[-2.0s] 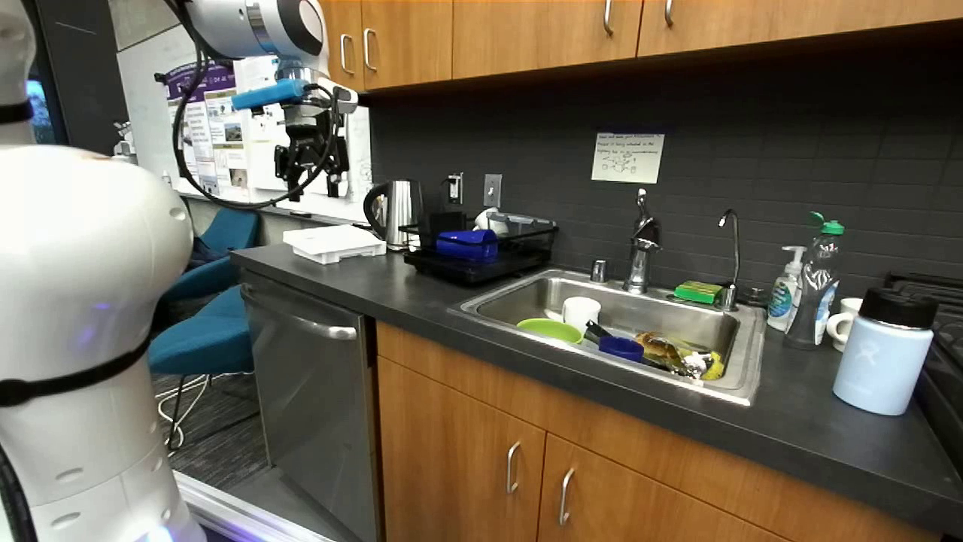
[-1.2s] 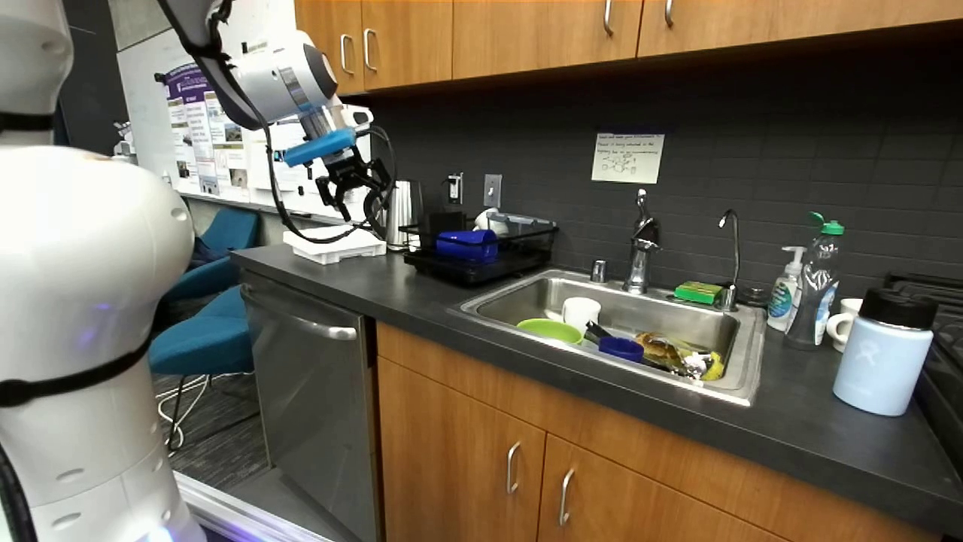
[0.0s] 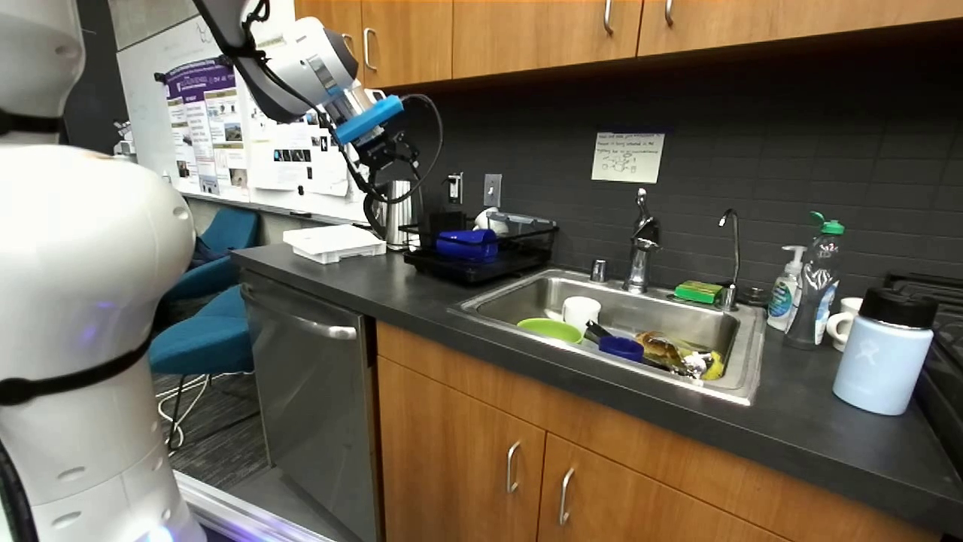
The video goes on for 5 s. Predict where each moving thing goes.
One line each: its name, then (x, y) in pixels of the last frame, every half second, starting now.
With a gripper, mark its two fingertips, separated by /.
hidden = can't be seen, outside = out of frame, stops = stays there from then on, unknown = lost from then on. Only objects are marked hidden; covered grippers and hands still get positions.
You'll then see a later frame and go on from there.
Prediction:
gripper: (419, 184)/(387, 204) (411, 178)/(384, 201) (435, 174)/(414, 200) (453, 182)/(432, 204) (449, 185)/(430, 203) (453, 198)/(434, 213) (456, 212)/(439, 226) (457, 217)/(441, 230) (462, 224)/(447, 237) (465, 226)/(450, 239) (468, 229)/(453, 242)

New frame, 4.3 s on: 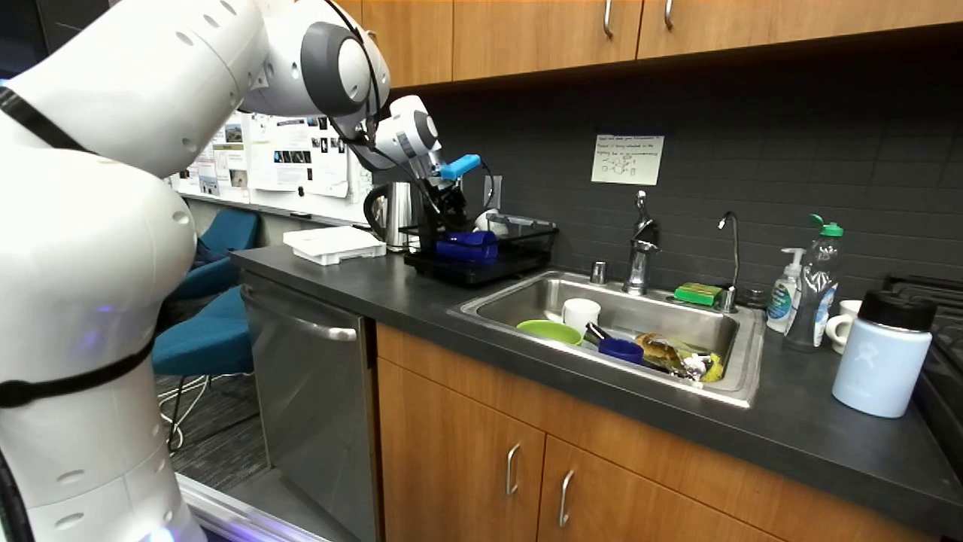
blue plastic cup: (466, 245) (466, 245) (469, 246) (470, 247) (472, 247) (474, 247) (477, 246) (477, 245) (475, 244) (470, 235) (455, 214)
gripper: (464, 226)/(449, 239) (467, 227)/(452, 240) (468, 233)/(453, 247) (471, 237)/(455, 250) (470, 240)/(455, 253) (471, 241)/(456, 255) (477, 239)/(466, 254) (472, 242)/(465, 255) (469, 241)/(463, 254) (464, 230)/(458, 243) (457, 209)/(449, 223)

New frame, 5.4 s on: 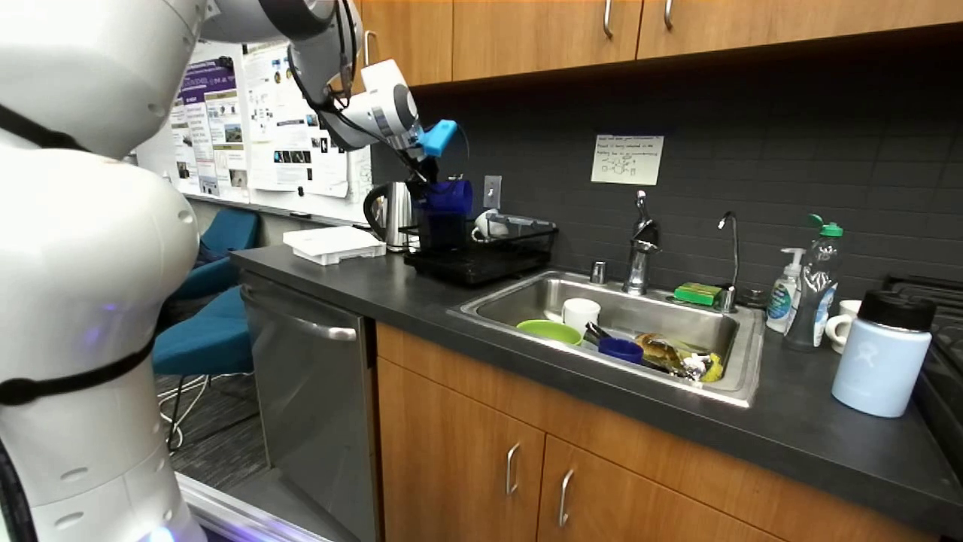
blue plastic cup: (444, 197) (399, 176) (364, 160) (358, 154) (360, 159) (355, 181) (351, 209) (345, 223) (346, 232) stops
gripper: (435, 193)/(427, 208) (389, 171)/(385, 190) (345, 166)/(350, 185) (345, 155)/(357, 174) (349, 163)/(365, 182) (338, 192)/(357, 208) (337, 218)/(356, 232) (329, 234)/(348, 247) (334, 237)/(353, 249) (337, 249)/(356, 259) (331, 248)/(350, 258)

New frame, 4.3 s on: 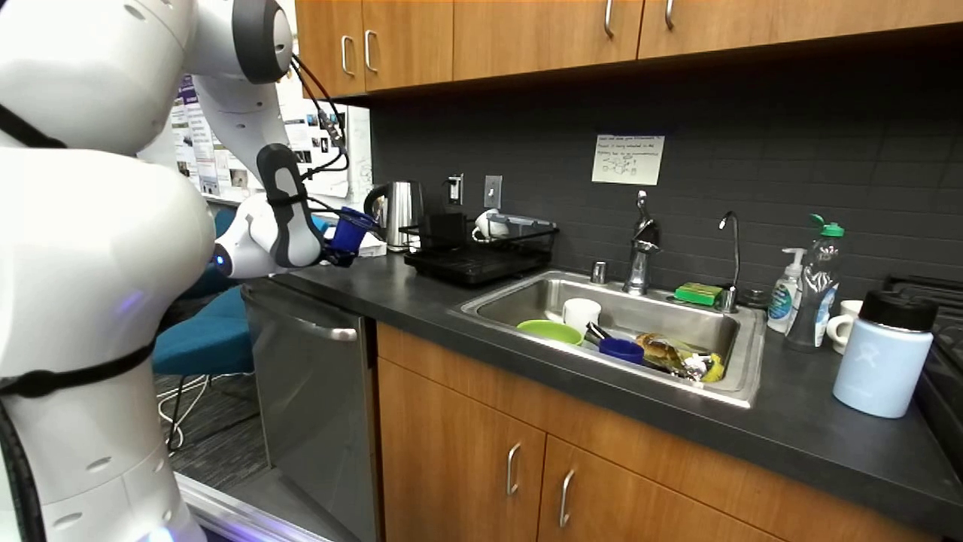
blue plastic cup: (349, 235) (348, 237) (349, 240) (363, 248) (374, 254) (367, 251) stops
gripper: (337, 242)/(356, 253) (333, 249)/(352, 259) (328, 247)/(351, 259) (327, 244)/(350, 256) (329, 239)/(351, 251) (337, 236)/(358, 249) (343, 223)/(359, 237) (340, 210)/(349, 220) (329, 209)/(334, 214) stops

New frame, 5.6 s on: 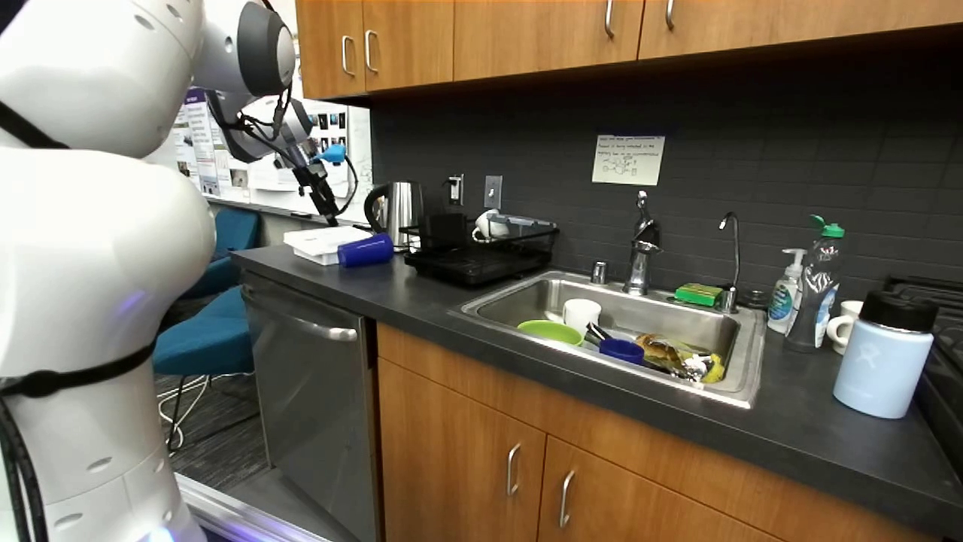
gripper: (338, 216)/(336, 226) (345, 217)/(350, 227) (338, 227)/(351, 234) (341, 235)/(357, 241) (345, 242)/(361, 248) (343, 241)/(360, 247) (345, 244)/(362, 251) (351, 244)/(368, 251) stops

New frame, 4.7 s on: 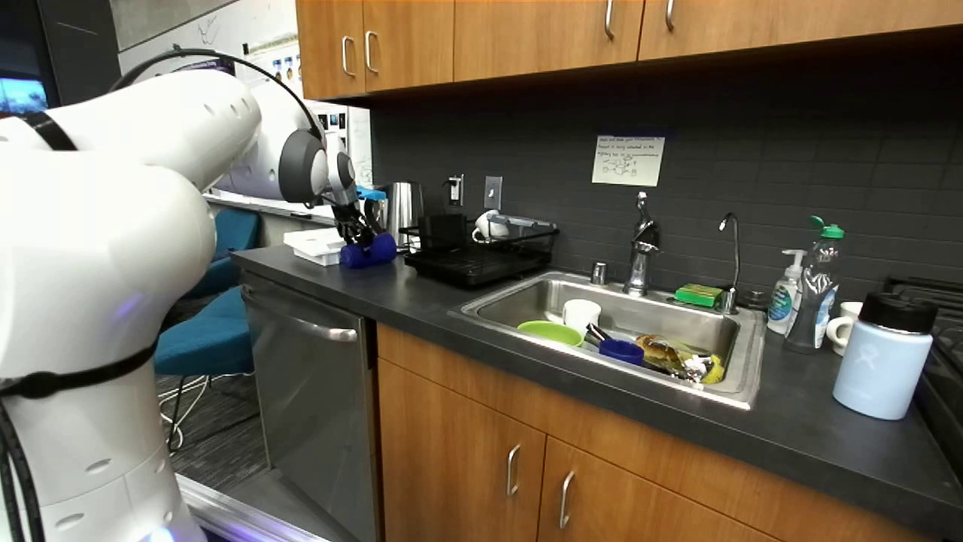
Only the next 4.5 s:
blue plastic cup: (369, 251) (370, 243) (366, 224) (380, 209) (376, 193) (363, 178) (355, 181) (352, 204) (353, 222) (361, 230)
gripper: (354, 251)/(367, 256) (355, 243)/(369, 248) (352, 225)/(364, 232) (366, 214)/(379, 220) (365, 200)/(374, 207) (349, 187)/(359, 192) (346, 189)/(356, 193) (343, 217)/(353, 218) (344, 237)/(354, 236) (349, 242)/(360, 243)

